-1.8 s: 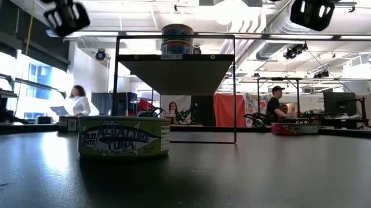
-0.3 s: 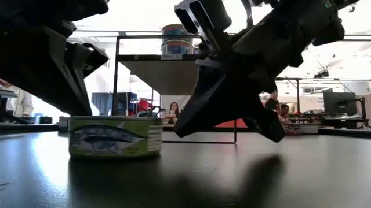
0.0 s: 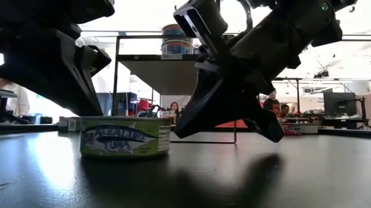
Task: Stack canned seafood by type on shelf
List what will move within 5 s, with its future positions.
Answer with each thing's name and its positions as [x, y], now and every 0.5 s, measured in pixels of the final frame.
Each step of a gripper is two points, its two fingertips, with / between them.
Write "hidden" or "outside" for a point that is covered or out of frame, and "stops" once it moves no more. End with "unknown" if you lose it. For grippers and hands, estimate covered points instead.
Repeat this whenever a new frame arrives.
green tuna can: [125, 137] [124, 129] [138, 111] [147, 112] [149, 114] [151, 115] [159, 114] [164, 114] [167, 114] [170, 114] [163, 114]
left gripper: [100, 118]/[103, 117] [102, 117]/[106, 113] [110, 147]/[114, 143] [84, 147]/[92, 143] [117, 132]/[122, 128] [151, 115]/[156, 111] [165, 70]/[170, 67] [154, 51]/[158, 48] [138, 40]/[142, 37] [121, 29]/[126, 26] [90, 27]/[94, 23]
right gripper: [180, 138]/[174, 132] [173, 107]/[170, 102] [159, 55]/[155, 48] [176, 22]/[174, 17] [188, 80]/[184, 76] [179, 102]/[175, 98] [192, 87]/[187, 83] [189, 70]/[189, 70] [182, 54]/[186, 60] [175, 38]/[184, 50] [168, 42]/[185, 67]

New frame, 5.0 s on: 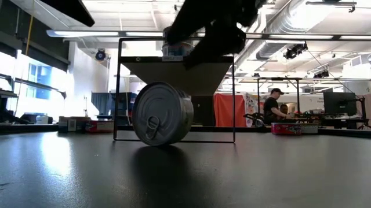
green tuna can: [163, 114] [159, 114] [168, 114] [165, 7] hidden hidden [224, 24] [222, 35] [225, 42] [213, 47] hidden
left gripper: [90, 27]/[94, 23] [90, 27]/[94, 24] [90, 27]/[94, 24] [67, 15]/[73, 11] outside outside outside outside outside outside outside
right gripper: [168, 42]/[185, 67] [150, 80]/[177, 91] [155, 99]/[189, 99] [148, 0]/[183, 3] outside outside [219, 16]/[223, 33] [217, 26]/[220, 42] [219, 34]/[221, 48] [207, 40]/[209, 54] [201, 44]/[202, 58]

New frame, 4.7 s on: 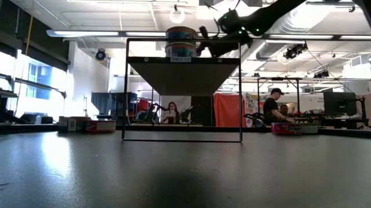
right gripper: [203, 43]/[204, 57] [199, 45]/[201, 59] [196, 47]/[198, 61] [193, 49]/[195, 62] [191, 50]/[194, 63] [192, 49]/[194, 63] [192, 49]/[195, 63] [192, 49]/[195, 63] [192, 49]/[195, 62] [193, 50]/[196, 64] [197, 55]/[205, 72]

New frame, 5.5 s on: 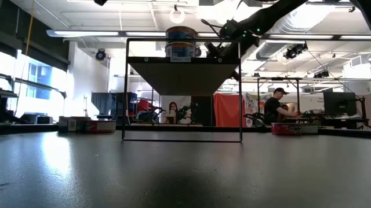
left gripper: outside outside outside outside outside outside [126, 29]/[129, 28] [119, 51]/[121, 50] [105, 87]/[109, 86] [99, 105]/[103, 103] [126, 91]/[129, 89]
right gripper: [201, 61]/[213, 81] [205, 59]/[219, 79] [213, 63]/[224, 79] [237, 74]/[247, 86] [246, 73]/[255, 86] [240, 67]/[248, 82] [236, 68]/[245, 83] [233, 68]/[243, 83] [231, 66]/[242, 82] [243, 78]/[260, 90] [278, 109]/[281, 109]

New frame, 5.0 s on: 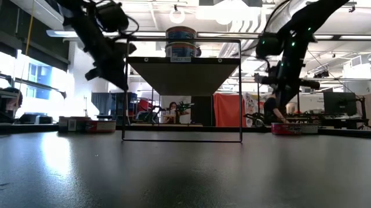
red tuna can: [286, 129] [286, 129] [286, 129] [286, 129] [286, 129] [286, 129] [286, 129] [292, 130] [302, 131] [312, 132] [312, 132]
left gripper: [126, 91]/[129, 89] [133, 67]/[136, 65] [150, 55]/[153, 53] [170, 59]/[172, 57] [172, 60]/[174, 57] [169, 56]/[171, 54] [149, 37]/[152, 34] [139, 28]/[141, 24] [135, 26]/[138, 22] [131, 24]/[134, 20] [154, 29]/[157, 23]
right gripper: [278, 109]/[281, 109] [279, 117]/[284, 118] [281, 122]/[286, 123] [283, 123]/[288, 123] [285, 124]/[289, 124] [286, 124]/[289, 124] [286, 124]/[290, 124] [294, 118]/[297, 118] [306, 109]/[310, 109] [318, 100]/[322, 100] [305, 124]/[310, 124]

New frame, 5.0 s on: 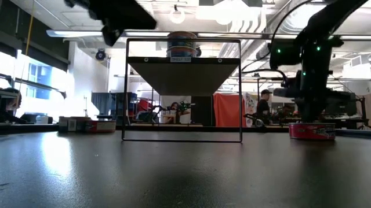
red tuna can: [312, 132] [305, 132] [298, 132] [282, 133] [276, 133] [276, 133] [277, 133] [285, 133] [350, 138] [299, 145] [273, 149]
black metal shelf: [184, 90] [192, 89] [201, 88] [199, 88] [193, 88] [186, 88] stops
left gripper: [154, 29]/[157, 23] [134, 28]/[137, 22] [114, 27]/[118, 21] [107, 41]/[112, 35] [113, 28]/[118, 21] [123, 15]/[128, 8] outside outside outside [166, 51]/[172, 38] [172, 90]/[180, 79]
right gripper: [305, 124]/[310, 124] [313, 129]/[317, 130] [321, 135]/[325, 136] [283, 72]/[282, 71] [259, 58]/[256, 55] [272, 78]/[269, 75] [289, 102]/[285, 101] [301, 124]/[296, 124] outside [239, 71]/[230, 65] outside

